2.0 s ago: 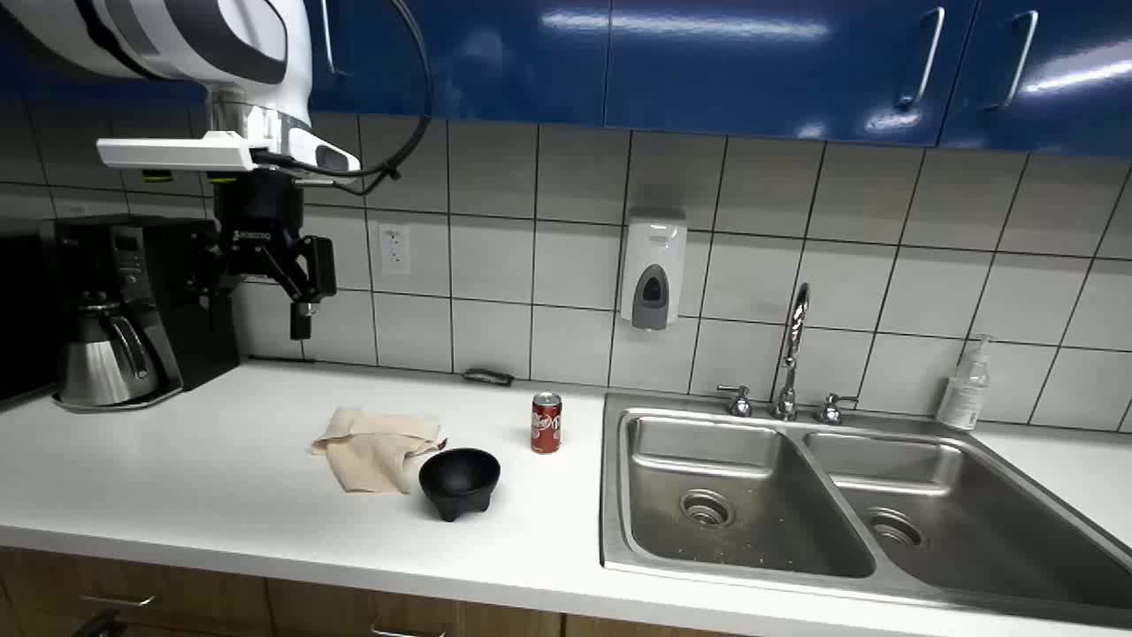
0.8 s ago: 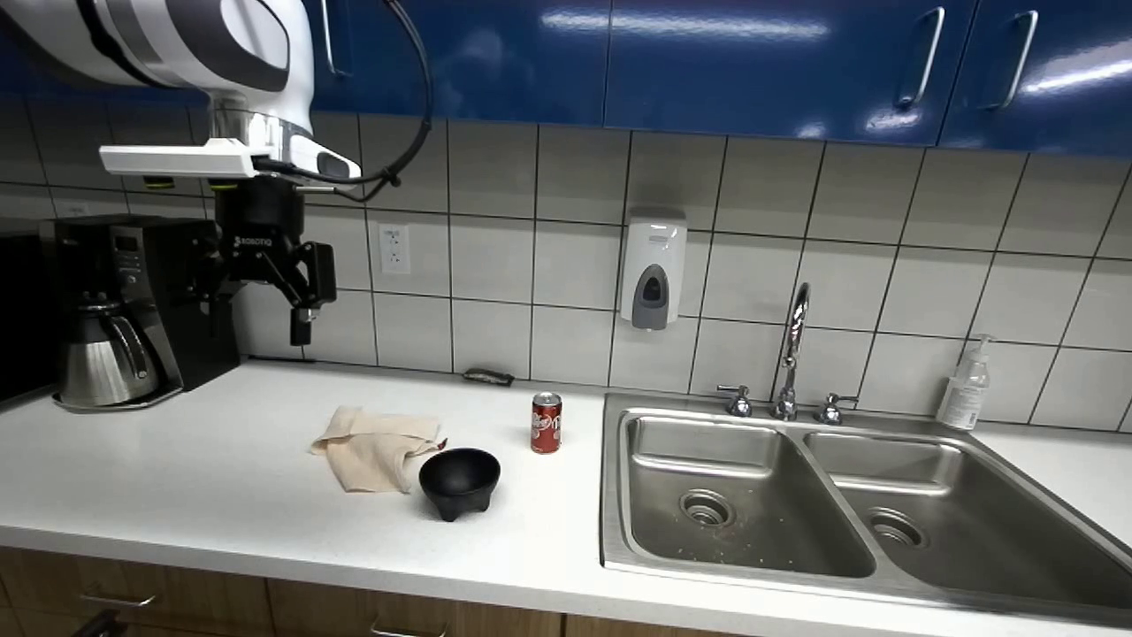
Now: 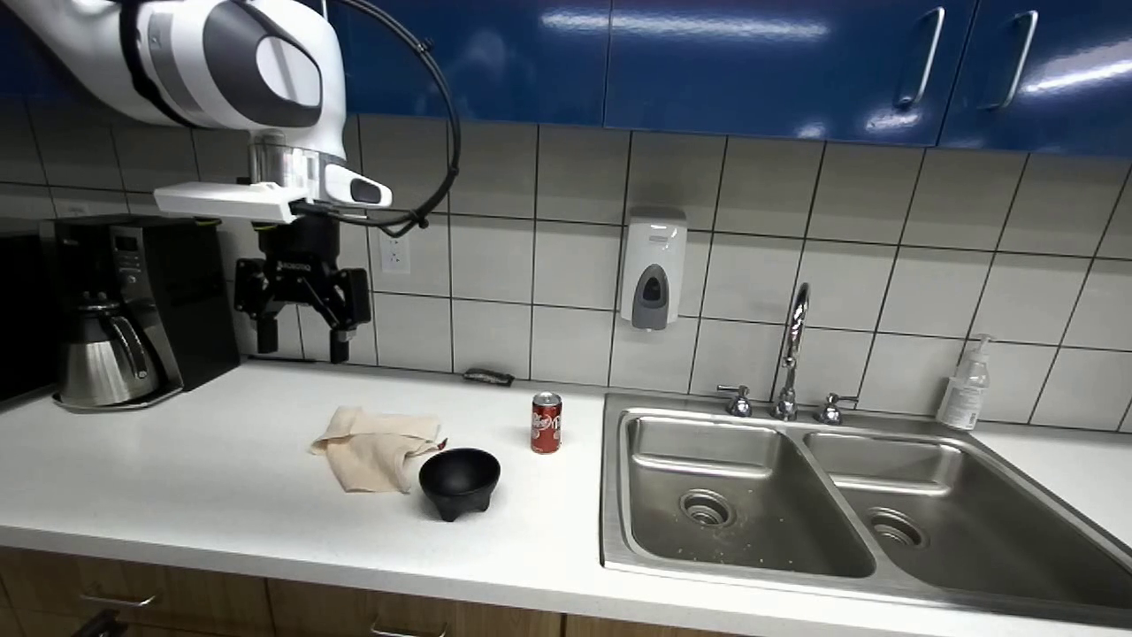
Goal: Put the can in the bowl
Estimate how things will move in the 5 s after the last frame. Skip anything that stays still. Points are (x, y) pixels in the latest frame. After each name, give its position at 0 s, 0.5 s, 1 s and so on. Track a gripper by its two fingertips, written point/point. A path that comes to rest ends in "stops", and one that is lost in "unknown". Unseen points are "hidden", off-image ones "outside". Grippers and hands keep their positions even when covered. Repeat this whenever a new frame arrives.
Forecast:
gripper: (340, 361)/(271, 353) (380, 389)/(318, 378) (417, 407)/(360, 396) (454, 415)/(402, 405) (486, 424)/(439, 412) (512, 432)/(469, 418) (524, 430)/(484, 416) (538, 432)/(501, 417) (546, 437)/(511, 421) (552, 433)/(520, 418) (555, 435)/(525, 420)

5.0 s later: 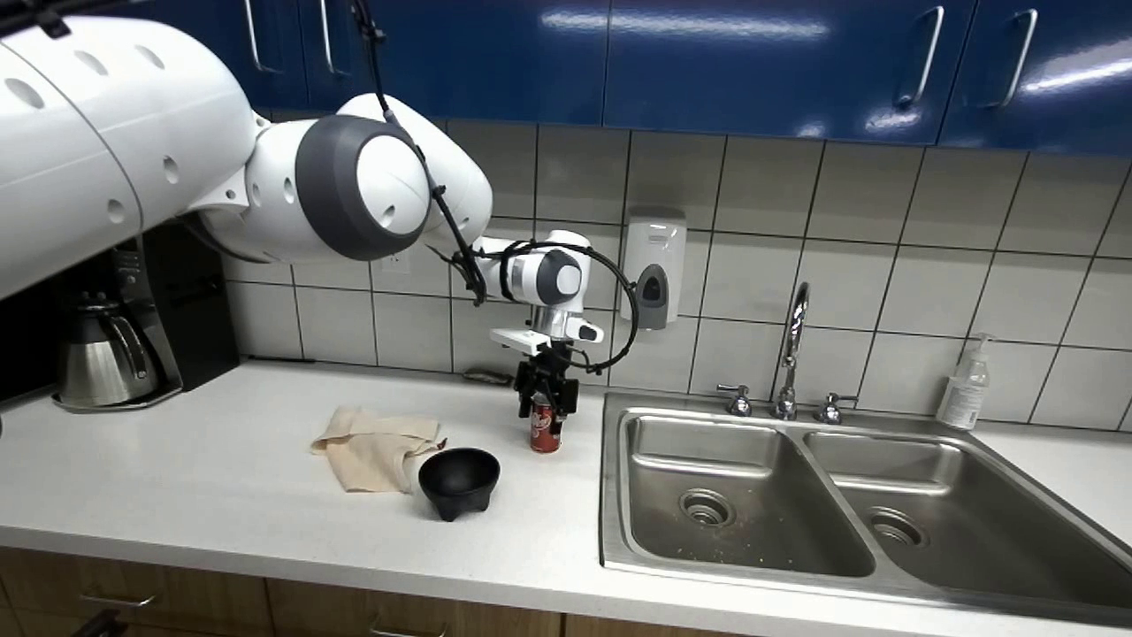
red soda can: (547, 423) (547, 423) (549, 424) (551, 425) (552, 426) (552, 426) (550, 423) (550, 406) (545, 386) (530, 378) (515, 381)
gripper: (555, 435)/(525, 420) (548, 440)/(521, 423) (555, 439)/(529, 422) (561, 438)/(535, 421) (555, 438)/(538, 425) (555, 437)/(538, 425) (553, 435)/(536, 423) (554, 418)/(537, 407) (550, 397)/(530, 386) (537, 387)/(516, 377) (522, 393)/(499, 383)

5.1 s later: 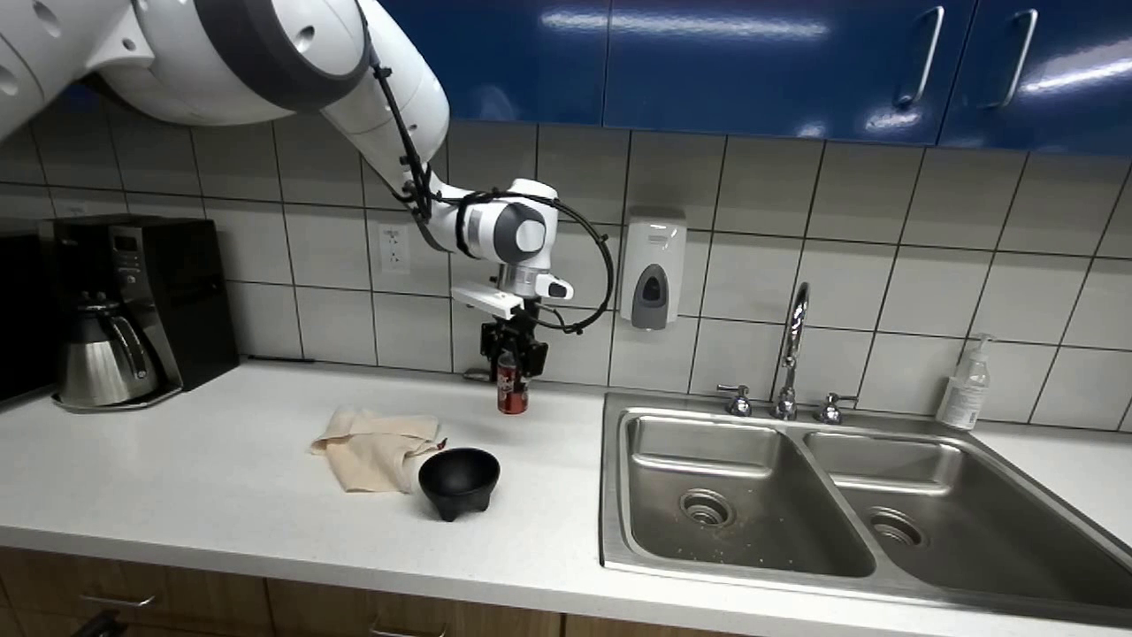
red soda can: (511, 382) (488, 393) (465, 403) (449, 411) (446, 421) (446, 428) (447, 439) (447, 449) (453, 464) stops
gripper: (519, 395)/(495, 384) (500, 401)/(475, 390) (471, 416)/(443, 403) (456, 425)/(427, 411) (452, 436)/(423, 421) (451, 442)/(423, 428) (453, 453)/(424, 439) (454, 463)/(426, 448) (461, 464)/(422, 444) (464, 461)/(421, 439) (460, 432)/(413, 414)

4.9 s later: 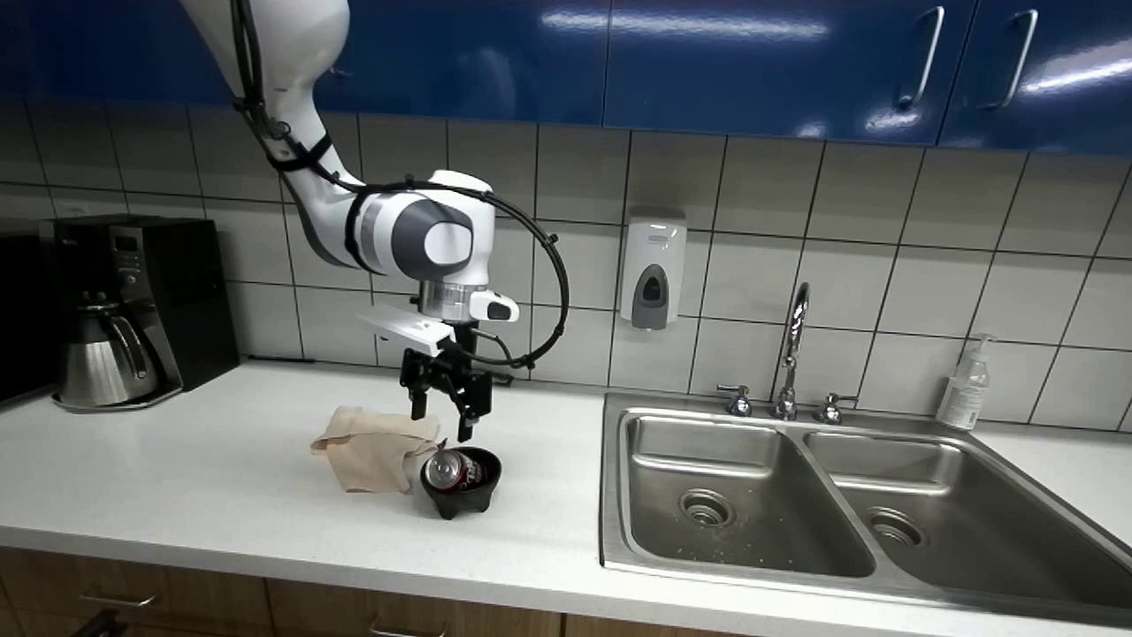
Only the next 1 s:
gripper: (464, 440)/(419, 421) (440, 417)/(389, 402) (407, 396)/(347, 385)

